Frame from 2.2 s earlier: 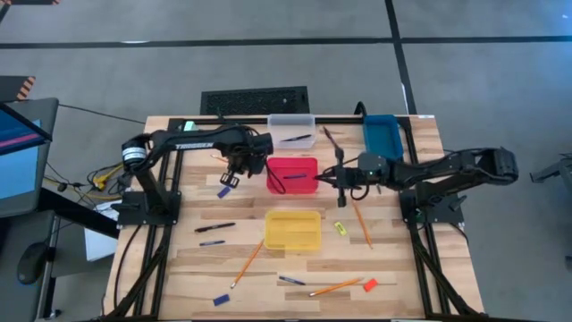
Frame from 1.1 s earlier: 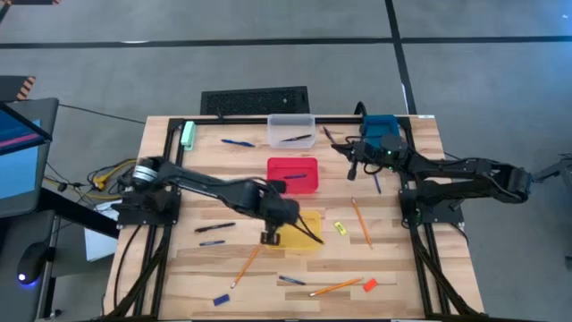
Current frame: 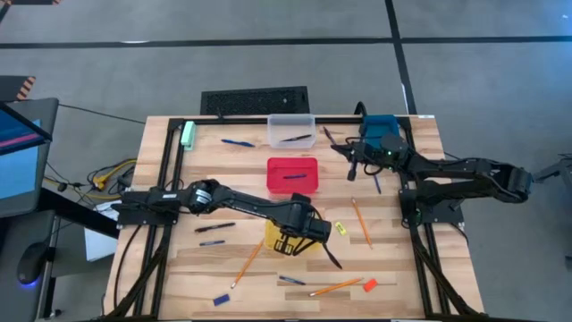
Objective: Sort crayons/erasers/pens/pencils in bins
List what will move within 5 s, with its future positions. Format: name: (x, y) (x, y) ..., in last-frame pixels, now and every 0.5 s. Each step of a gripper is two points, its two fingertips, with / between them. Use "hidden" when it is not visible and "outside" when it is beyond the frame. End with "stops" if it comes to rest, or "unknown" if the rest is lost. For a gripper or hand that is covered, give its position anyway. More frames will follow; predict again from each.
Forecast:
robot's left gripper: (292, 224)/(292, 225) (294, 226)/(293, 229) (295, 225)/(294, 229) (292, 223)/(292, 223) (288, 215)/(288, 215) (267, 187)/(267, 187) (259, 171)/(259, 171) stops
robot's right gripper: (330, 147)/(330, 147) (330, 149)/(330, 149) (330, 149)/(330, 149) (329, 152)/(329, 152) (327, 160)/(327, 160) (333, 184)/(333, 184) (347, 210)/(347, 209) (340, 227)/(346, 220) (339, 232)/(349, 223) (339, 233)/(344, 228) (338, 231)/(340, 229)

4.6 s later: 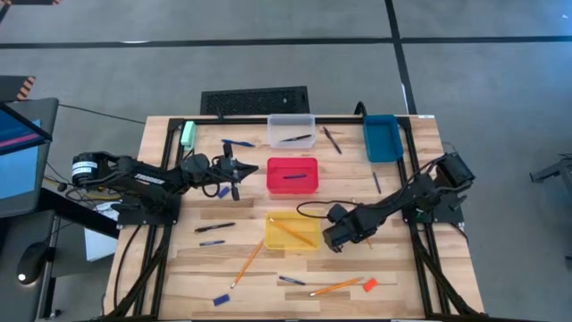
robot's right gripper: (339, 233)/(343, 229) (338, 229)/(340, 226) (355, 188)/(358, 186) (376, 143)/(379, 141) (373, 136)/(376, 134) (371, 133)/(374, 132) (369, 128)/(375, 125) (358, 121)/(359, 121) (356, 122)/(356, 122) (355, 109)/(355, 109) (336, 126)/(336, 126)

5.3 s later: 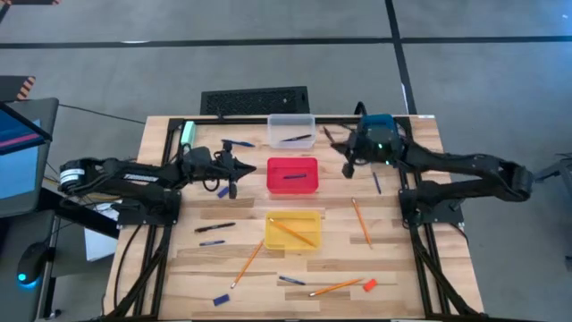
black pen: (215, 227) (215, 227) (215, 227) (215, 227) (215, 228) (218, 224) (231, 200) (245, 177) (259, 164) (271, 150) (288, 129)
robot's left gripper: (256, 168)/(256, 168) (248, 190)/(248, 190) (220, 212)/(221, 216) (219, 218)/(222, 227) (222, 224)/(224, 230) (223, 222)/(223, 223) (236, 195)/(236, 196) (253, 167)/(253, 168) (266, 167)/(266, 168) (279, 143)/(279, 144) (298, 124)/(298, 125)
robot's right gripper: (330, 147)/(330, 147) (328, 180)/(328, 180) (329, 185)/(329, 185) (330, 166)/(330, 166) (331, 162)/(331, 162) (332, 161)/(332, 161) (332, 163)/(332, 163) (336, 147)/(336, 147) (338, 144)/(338, 144) (335, 149)/(335, 149) (335, 149)/(335, 149)

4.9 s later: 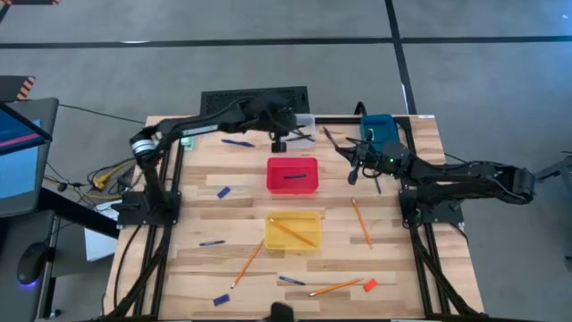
robot's left gripper: (295, 126)/(295, 127) (294, 123)/(294, 124) (292, 125)/(292, 128) (289, 122)/(289, 125) (294, 120)/(294, 120) (287, 125)/(287, 125) (265, 136)/(265, 136) (260, 142)/(260, 142) (263, 152)/(263, 152) stops
robot's right gripper: (335, 149)/(335, 149) (334, 150)/(335, 150) (334, 150)/(334, 150) (334, 153)/(334, 153) (334, 159)/(334, 159) (334, 160)/(334, 160) (337, 165)/(337, 165) (351, 186)/(351, 186) (360, 215)/(364, 212) (359, 224)/(365, 221) (361, 224)/(364, 223)

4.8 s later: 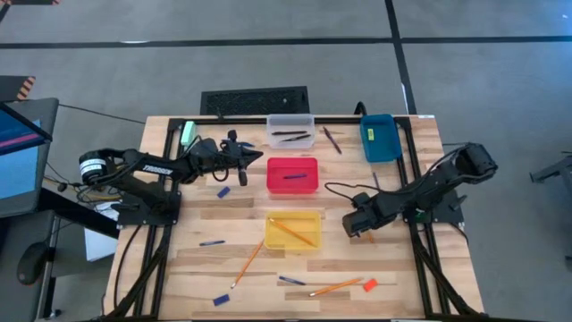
orange pencil: (363, 222) (364, 222) (361, 219) (349, 212) (317, 198) (295, 211) (293, 223) (292, 226) (292, 231) (291, 235) (292, 236)
robot's left gripper: (263, 153)/(263, 153) (263, 153)/(263, 153) (263, 153)/(263, 153) (262, 151)/(262, 151) (260, 146)/(260, 146) stops
robot's right gripper: (360, 224)/(365, 222) (362, 224)/(363, 223) (358, 219)/(359, 218) (346, 214)/(347, 212) (314, 199)/(315, 197) (292, 213)/(293, 211) (292, 229)/(292, 227) (293, 231)/(293, 230) (292, 236)/(293, 235) (290, 237)/(292, 231) (299, 226)/(299, 224)

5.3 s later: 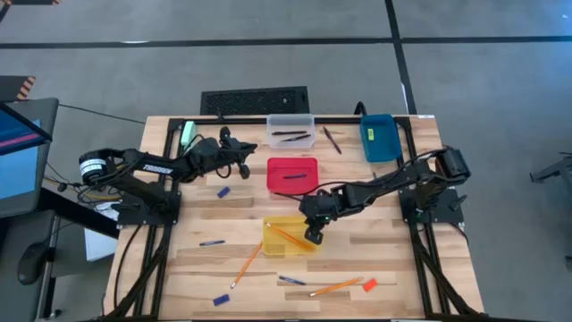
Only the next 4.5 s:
robot's left gripper: (257, 145)/(257, 145) (257, 146)/(257, 146) (259, 153)/(259, 153) (254, 152)/(254, 152) (257, 153)/(257, 153) (253, 160)/(253, 160) stops
robot's right gripper: (305, 224)/(305, 223) (310, 219)/(310, 218) (309, 214)/(309, 214) (326, 205)/(326, 205) (354, 191)/(355, 191) (363, 192)/(364, 191) (373, 187)/(380, 184) (375, 183)/(382, 181) (376, 185)/(379, 184) (375, 187)/(378, 185)

